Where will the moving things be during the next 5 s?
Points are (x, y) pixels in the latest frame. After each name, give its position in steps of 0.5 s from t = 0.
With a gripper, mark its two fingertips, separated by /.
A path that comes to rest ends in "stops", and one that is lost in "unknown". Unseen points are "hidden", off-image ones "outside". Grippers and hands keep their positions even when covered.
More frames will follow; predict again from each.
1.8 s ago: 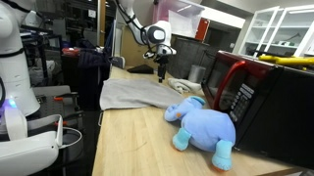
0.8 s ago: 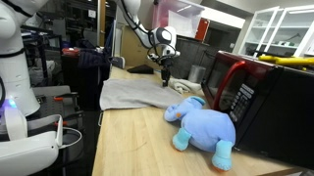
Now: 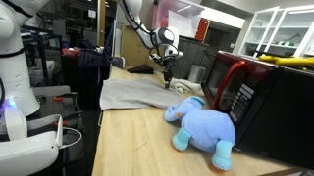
gray towel: (139, 93) (143, 92) stops
gripper: (167, 88)/(168, 88) (168, 76)/(168, 76) (168, 67)/(169, 67) (168, 62)/(171, 59) (167, 72)/(168, 69) (160, 89)/(160, 89) (148, 98)/(147, 98) (133, 99)/(133, 99) (133, 101)/(133, 101) (130, 107)/(130, 107) (131, 97)/(131, 97)

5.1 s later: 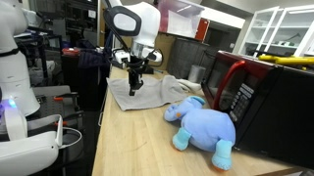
gray towel: (145, 92) (145, 92) (144, 96) (142, 98) stops
gripper: (132, 96)/(132, 95) (134, 102)/(134, 101) (134, 107)/(134, 107) (126, 107)/(126, 107) (141, 79)/(138, 75) (148, 63)/(146, 57) (151, 65)/(150, 60) (152, 77)/(155, 72) (150, 80)/(155, 76) (145, 84)/(153, 82) (142, 80)/(151, 81)

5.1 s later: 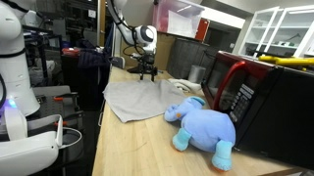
gripper: (142, 80)/(152, 81) (144, 78)/(154, 79) (146, 78)/(157, 78) (148, 81)/(160, 82) (155, 82)/(167, 84) (153, 82)/(164, 86) (150, 81)/(162, 85) (143, 74)/(153, 80) (140, 63)/(149, 71) (150, 66)/(160, 71) (158, 79)/(168, 81)

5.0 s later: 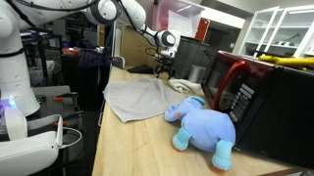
gray towel: (141, 98) (141, 98) (141, 98) (141, 97) (140, 97) (140, 96) (140, 90) stops
gripper: (158, 79)/(168, 81) (155, 82)/(165, 85) (149, 74)/(157, 80) (147, 74)/(151, 79) (152, 75)/(153, 76) (152, 71)/(153, 71) (153, 66)/(153, 66) (159, 65)/(160, 65) (167, 64)/(173, 63) (175, 70)/(183, 69) (176, 80)/(179, 80)

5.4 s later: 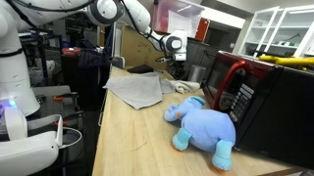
crumpled cream cloth: (184, 86) (187, 86) (190, 85) stops
gripper: (178, 84)/(178, 84) (185, 86)/(185, 86) (193, 80)/(193, 80) (196, 68)/(200, 63) (185, 59)/(191, 52) (171, 70)/(174, 67) (164, 78)/(165, 78) (159, 85)/(159, 85) (149, 101)/(149, 100) (134, 99)/(134, 99) (123, 98)/(123, 98)

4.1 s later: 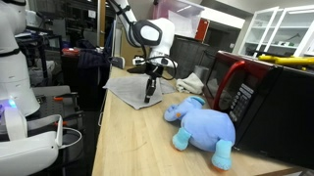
gray towel: (139, 89) (139, 89) (139, 88) (139, 88) (139, 90) (139, 92) (139, 95) (137, 97) stops
gripper: (147, 102)/(147, 102) (132, 99)/(132, 99) (122, 97)/(122, 97) (128, 89)/(128, 89) (135, 90)/(135, 90) (136, 94)/(136, 94) (133, 99)/(133, 99) (120, 99)/(120, 99) (139, 74)/(139, 73) (159, 73)/(159, 73) (171, 87)/(171, 87)

